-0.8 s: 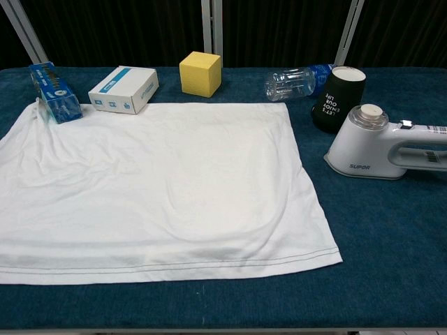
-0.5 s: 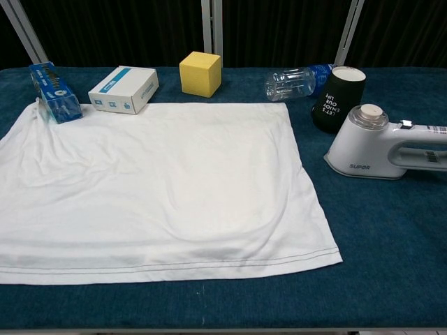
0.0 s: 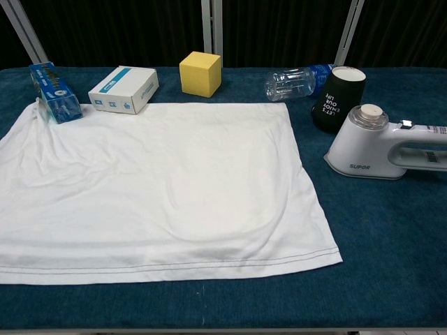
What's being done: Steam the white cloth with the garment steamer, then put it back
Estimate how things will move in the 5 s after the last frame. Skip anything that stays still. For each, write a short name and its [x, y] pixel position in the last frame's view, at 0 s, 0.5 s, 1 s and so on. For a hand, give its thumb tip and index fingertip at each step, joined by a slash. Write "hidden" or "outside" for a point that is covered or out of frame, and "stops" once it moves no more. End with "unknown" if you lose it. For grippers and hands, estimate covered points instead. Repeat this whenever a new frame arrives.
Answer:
white handheld garment steamer: [390, 145] [390, 145] [390, 145] [391, 145] [391, 147] [391, 147] [389, 150] [384, 151] [382, 149] [372, 142] [348, 92]
right robot hand: outside [428, 144]/[429, 121] [418, 151]/[420, 125] [409, 156]/[412, 129] [407, 161]/[410, 133] [405, 168]/[408, 141] [400, 175]/[403, 149] [395, 175]/[398, 150] [391, 169]/[395, 147] [381, 163]/[383, 142] [353, 116]/[357, 90]

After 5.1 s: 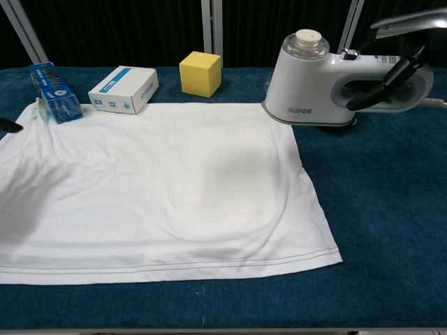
white handheld garment steamer: [343, 82] [288, 109] [245, 141] [230, 181] [246, 131] [223, 151] [229, 208] [326, 165] [381, 142] [374, 142] [374, 142]
left robot hand: [0, 151]/[22, 128] [49, 190]/[78, 172] [57, 194]/[83, 175] [61, 197]/[87, 174] [64, 195]/[90, 172] [63, 194]/[89, 172] [63, 192]/[89, 169] outside outside outside outside
right robot hand: [348, 106]/[351, 80] [293, 129]/[293, 105] [250, 158]/[249, 137] [243, 202]/[235, 176] [251, 152]/[250, 128] [230, 173]/[227, 148] [247, 229]/[234, 195] [340, 188]/[335, 160] [401, 170]/[393, 135] [421, 172]/[386, 106] outside

